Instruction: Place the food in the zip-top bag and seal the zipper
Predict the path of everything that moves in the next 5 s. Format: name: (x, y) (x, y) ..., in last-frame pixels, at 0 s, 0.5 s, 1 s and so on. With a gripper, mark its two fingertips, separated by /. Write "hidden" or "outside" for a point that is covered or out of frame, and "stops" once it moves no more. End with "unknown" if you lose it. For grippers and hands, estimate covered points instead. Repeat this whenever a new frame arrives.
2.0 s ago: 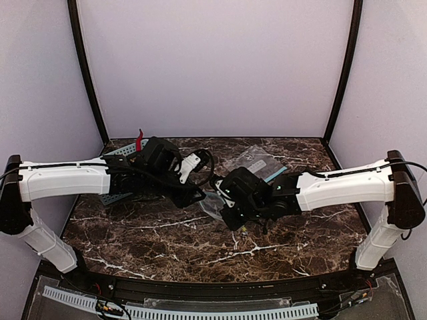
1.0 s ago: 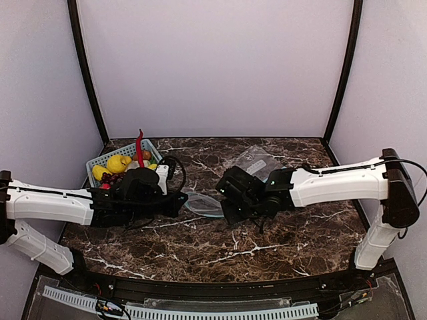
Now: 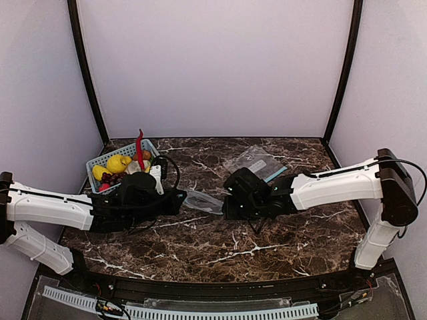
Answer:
clear zip-top bag with blue zipper: (204, 202) (204, 201) (205, 201) (211, 209) (213, 210) (213, 209) (208, 210) (206, 211) (204, 213) (203, 212) (201, 210)
round yellow fruit: (117, 163) (117, 163) (117, 163) (117, 163) (117, 163) (117, 163) (117, 163) (116, 164) (115, 165) (113, 164) (127, 149)
left gripper: (187, 193)/(186, 196) (187, 194)/(187, 197) (189, 197)/(189, 200) (195, 189)/(195, 192) (164, 168)/(164, 175) (130, 153)/(130, 162) (119, 152)/(116, 159) (122, 155)/(110, 164) (121, 157)/(108, 167) (119, 158)/(107, 167) (130, 142)/(129, 148)
right gripper: (223, 211)/(224, 214) (223, 209)/(225, 211) (225, 207)/(225, 210) (233, 210)/(235, 213) (234, 207)/(236, 209) (231, 203)/(233, 206) (226, 202)/(228, 205) (223, 203)/(225, 205) (221, 203)/(223, 206) stops

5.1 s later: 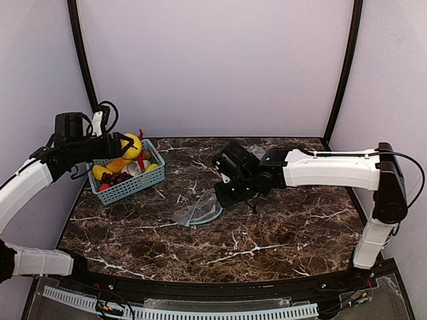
clear zip-top bag with blue zipper: (200, 209) (200, 210) (201, 209) (202, 209) (201, 209) (203, 209) (204, 210) (204, 211) (205, 211) (206, 212) (209, 215)
round yellow fruit: (130, 146) (182, 195) (207, 204) (206, 205) (205, 206) (204, 210) (207, 215) (209, 215) stops
left gripper: (132, 139)/(133, 145) (185, 189)/(187, 194) (210, 197)/(212, 202) (209, 200)/(211, 205) (210, 201)/(211, 206) (210, 205)/(210, 210) (213, 205)/(211, 211) (202, 209)/(200, 215) (192, 214)/(192, 218) (194, 216)/(194, 219) (195, 217)/(195, 220)
right gripper: (219, 201)/(221, 203) (219, 201)/(221, 203) (221, 199)/(223, 201) (220, 201)/(222, 203) (219, 203)/(221, 205) (213, 203)/(215, 206) (216, 205)/(218, 207) (217, 205)/(219, 207) (217, 204)/(219, 206) (215, 206)/(218, 208) (208, 210)/(216, 215)

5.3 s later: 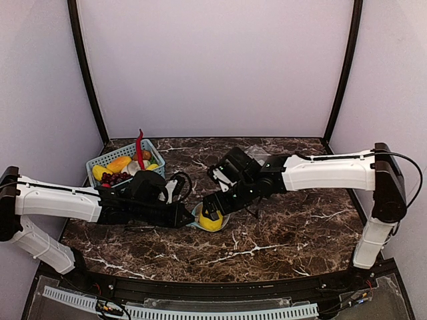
round yellow fruit: (211, 219) (215, 219) (222, 218) (224, 216) (222, 216) stops
left gripper: (195, 218)/(195, 220) (195, 217)/(195, 219) (192, 215)/(192, 217) (191, 215)/(191, 217) (193, 216)/(193, 218) (193, 216)/(193, 218) (193, 216)/(193, 218) (193, 217)/(193, 219) (197, 212)/(197, 216) (168, 182)/(167, 188) (139, 158)/(139, 165)
right gripper: (204, 213)/(215, 220) (206, 218)/(218, 221) (210, 220)/(222, 221) (212, 217)/(222, 220) (215, 214)/(223, 219) (223, 214)/(230, 220) (228, 214)/(232, 219) (232, 214)/(234, 217) stops

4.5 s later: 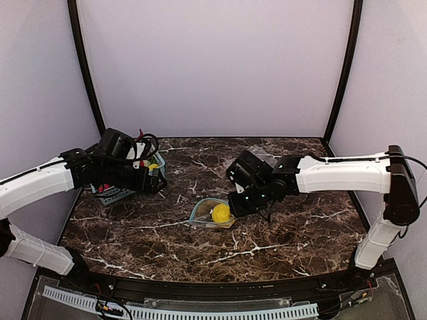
clear zip-top bag with blue zipper: (211, 214) (211, 213) (211, 213) (210, 214) (208, 214) (206, 214) (205, 214) (204, 214) stops
round yellow fruit: (222, 214) (220, 213) (220, 213) (219, 214) (218, 215) (216, 214) (214, 214) (214, 214) stops
long yellow fruit: hidden (102, 173) (102, 173) (103, 173) (103, 174) (109, 172) stops
orange mango: hidden (119, 164) (119, 164) (119, 164) (119, 164) (124, 161) stops
left gripper: (166, 180)/(165, 186) (138, 156)/(138, 164) (110, 163)/(100, 171) (109, 165)/(96, 174) (111, 166)/(93, 175) (113, 166)/(95, 177) (116, 166)/(97, 177) (117, 166)/(97, 176) (117, 164)/(97, 173) (117, 160)/(97, 169) (116, 159)/(96, 169)
right gripper: (232, 213)/(234, 216) (231, 213)/(233, 215) (231, 213)/(233, 215) (230, 213)/(232, 216) (228, 213)/(230, 216) (226, 212)/(228, 215) (225, 212)/(227, 215) (224, 212)/(226, 215) stops

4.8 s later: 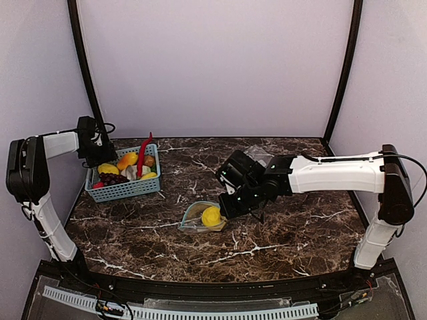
round yellow fruit: (211, 217) (211, 217) (210, 216) (209, 216) stops
long yellow fruit: (108, 170) (109, 171) (107, 170) (104, 165) (111, 158) (134, 157) (170, 188) (195, 207) (195, 208) (194, 218) (193, 228)
left gripper: (117, 157)/(97, 166) (115, 163)/(94, 175) (115, 165)/(96, 175) (111, 160)/(95, 168) (118, 154)/(108, 161) (141, 157)/(140, 162) (175, 193)/(177, 198) (200, 216)/(201, 220) (201, 217)/(202, 221) (198, 221)/(199, 225) (200, 220)/(201, 224)
right gripper: (222, 215)/(224, 217) (222, 215)/(224, 217) (220, 214)/(222, 216) (219, 213)/(221, 215) (218, 212)/(220, 215) (217, 211)/(219, 214) (213, 209)/(215, 212) stops

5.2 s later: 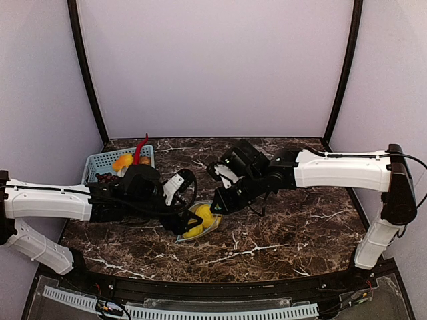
clear zip-top bag with blue zipper: (199, 222) (199, 222) (199, 222) (200, 219) (202, 218) (205, 215) (206, 214) (207, 213) (210, 216) (209, 223) (209, 226)
round yellow fruit: (206, 215) (206, 215) (206, 215) (207, 214) (210, 213) (212, 210) (213, 209) (213, 209) (217, 214) (218, 223) (219, 227)
long yellow fruit: (192, 228) (192, 229) (192, 229) (192, 227) (194, 225) (197, 223) (197, 222) (197, 220) (200, 221) (196, 227) (196, 229)
left gripper: (202, 219)/(202, 223) (195, 216)/(195, 221) (193, 226)/(192, 231) (193, 229)/(191, 233) (196, 227)/(195, 232) (194, 227)/(192, 231) (193, 234)/(190, 239) (184, 233)/(181, 237) (188, 223)/(186, 226) stops
right gripper: (211, 210)/(213, 213) (211, 210)/(213, 213) (211, 210)/(213, 213) (211, 210)/(213, 213) (213, 211)/(215, 213) (216, 206)/(218, 208) (217, 204)/(219, 207) (218, 204)/(220, 207) (217, 200)/(231, 206) (231, 203)/(245, 212) (224, 211)/(238, 219)

